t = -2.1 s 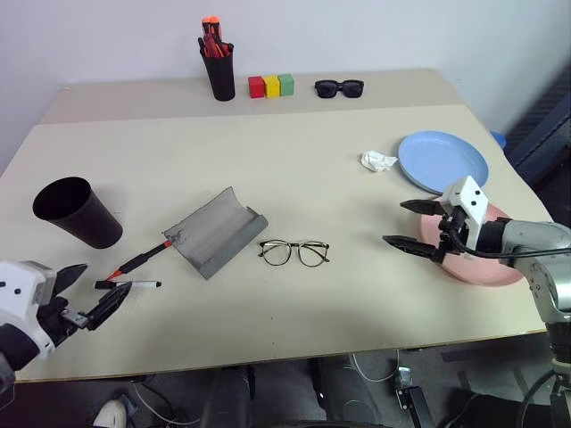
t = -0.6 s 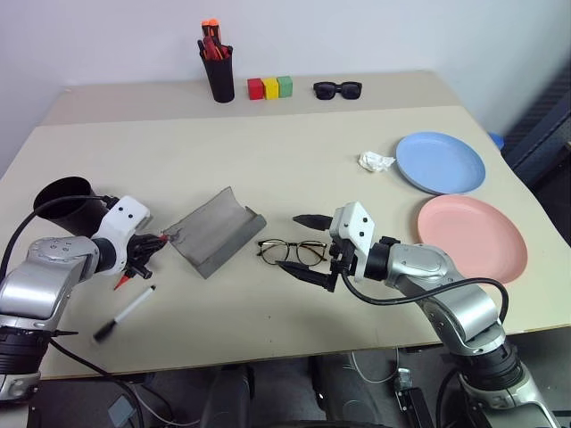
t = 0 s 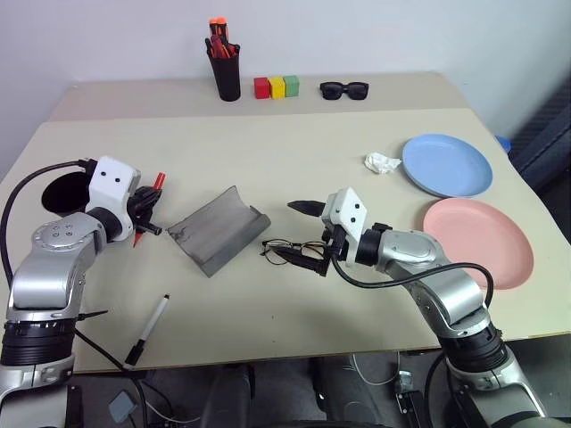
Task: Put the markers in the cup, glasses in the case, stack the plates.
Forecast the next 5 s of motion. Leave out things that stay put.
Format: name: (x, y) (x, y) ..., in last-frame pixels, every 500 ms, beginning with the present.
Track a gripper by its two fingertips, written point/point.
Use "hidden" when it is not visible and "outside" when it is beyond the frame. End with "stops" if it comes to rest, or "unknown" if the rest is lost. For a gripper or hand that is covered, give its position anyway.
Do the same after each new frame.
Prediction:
red and black marker: (148, 210) (77, 107) (28, 148) hidden hidden (95, 209) stops
white marker with black cap: (146, 333) (159, 317) (159, 317) (159, 317) (159, 317) (159, 317) (153, 305) (128, 235) hidden hidden hidden
left gripper: (157, 188)/(162, 192) (61, 80)/(70, 82) (11, 121)/(20, 120) (30, 128)/(55, 129) (72, 161)/(115, 171) (145, 278)/(178, 300) (158, 280)/(177, 289) (132, 213)/(138, 216) (87, 188)/(108, 188) (43, 162)/(78, 160) (61, 147)/(101, 150)
right gripper: (287, 204)/(270, 248) (279, 197)/(260, 241) (257, 190)/(238, 235) (259, 190)/(241, 236) (267, 193)/(250, 238) (286, 203)/(275, 248) (283, 216)/(278, 265) (277, 202)/(268, 249) (263, 194)/(250, 241) (248, 187)/(232, 234) (248, 185)/(230, 231)

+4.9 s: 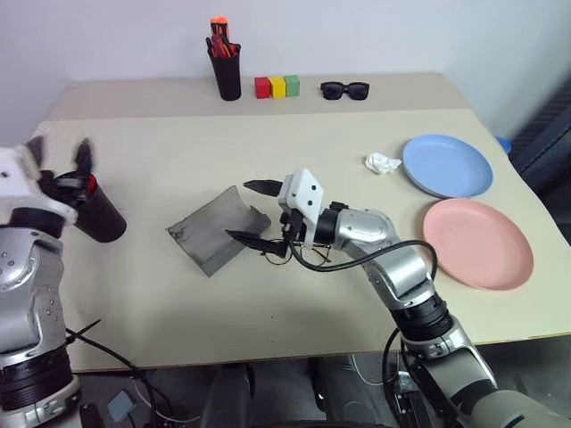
gray glasses case: (216, 232) (219, 229) (223, 226) (233, 229) (233, 229) (233, 229) (233, 229) (233, 229) (233, 230) (234, 233) (235, 234)
thin-framed eyeglasses: (294, 252) (294, 252) (294, 252) (295, 255) (295, 255) (295, 255) (283, 235) (220, 202) (228, 225) (239, 240) (240, 240)
left gripper: (43, 136)/(87, 138) (134, 193)/(158, 197) (225, 251)/(230, 255) (227, 245)/(232, 260) (211, 221)/(225, 251) (195, 243)/(216, 269) (174, 237)/(199, 260) (150, 243)/(178, 263) (150, 247)/(173, 262) (167, 229)/(179, 236) (203, 209)/(206, 213)
right gripper: (243, 184)/(225, 230) (268, 189)/(251, 234) (293, 194)/(277, 238) (295, 196)/(281, 241) (302, 214)/(301, 260) (294, 224)/(294, 259) (285, 219)/(285, 231) (224, 190)/(224, 193) (229, 218)/(229, 222) (254, 227)/(252, 240) (300, 207)/(293, 241)

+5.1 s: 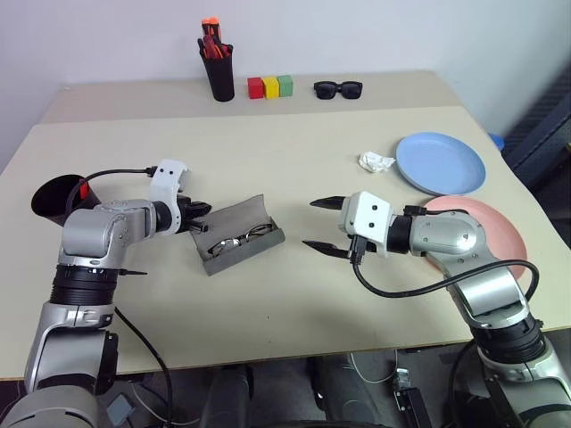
gray glasses case: (236, 235) (244, 251) stops
blue plate: (443, 163) (443, 163) (443, 163) (447, 155) (465, 144) (471, 235) stops
left gripper: (210, 205)/(211, 209) (225, 236)/(228, 240) (241, 220)/(244, 224) (242, 220)/(246, 223) (241, 215)/(244, 218) (238, 219)/(242, 223) (230, 219)/(233, 222) (226, 217)/(229, 220) (234, 210)/(238, 213) (228, 216)/(231, 219) (228, 217)/(232, 220)
right gripper: (310, 203)/(302, 242) (328, 194)/(318, 229) (410, 162)/(399, 175) (415, 165)/(412, 172) (441, 167)/(437, 175) (445, 203)/(429, 235) (415, 178)/(397, 198) (389, 159)/(371, 169) (379, 164)/(370, 170) (391, 158)/(364, 175) (396, 155)/(368, 172)

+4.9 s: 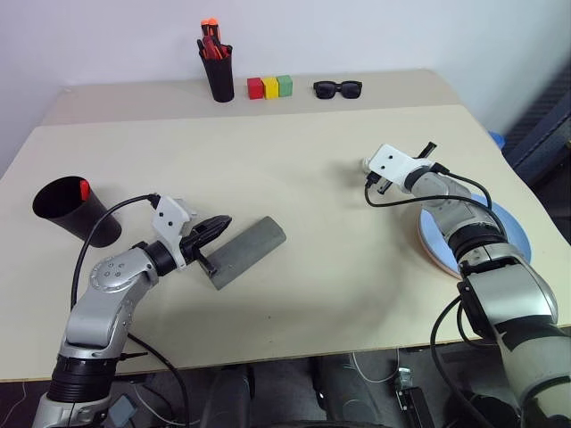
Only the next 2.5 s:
crumpled white tissue: (378, 165) (380, 161) (382, 158) (450, 195) (456, 243) (464, 245)
left gripper: (228, 217)/(232, 219) (228, 218)/(232, 222) (227, 220)/(231, 224) (220, 231)/(224, 234) (186, 245)/(190, 248) (138, 260)/(143, 263)
right gripper: (396, 154)/(368, 172) (394, 156)/(370, 171) (392, 159)/(373, 169) (462, 196)/(454, 202) (446, 184)/(428, 210) (405, 176)/(389, 198)

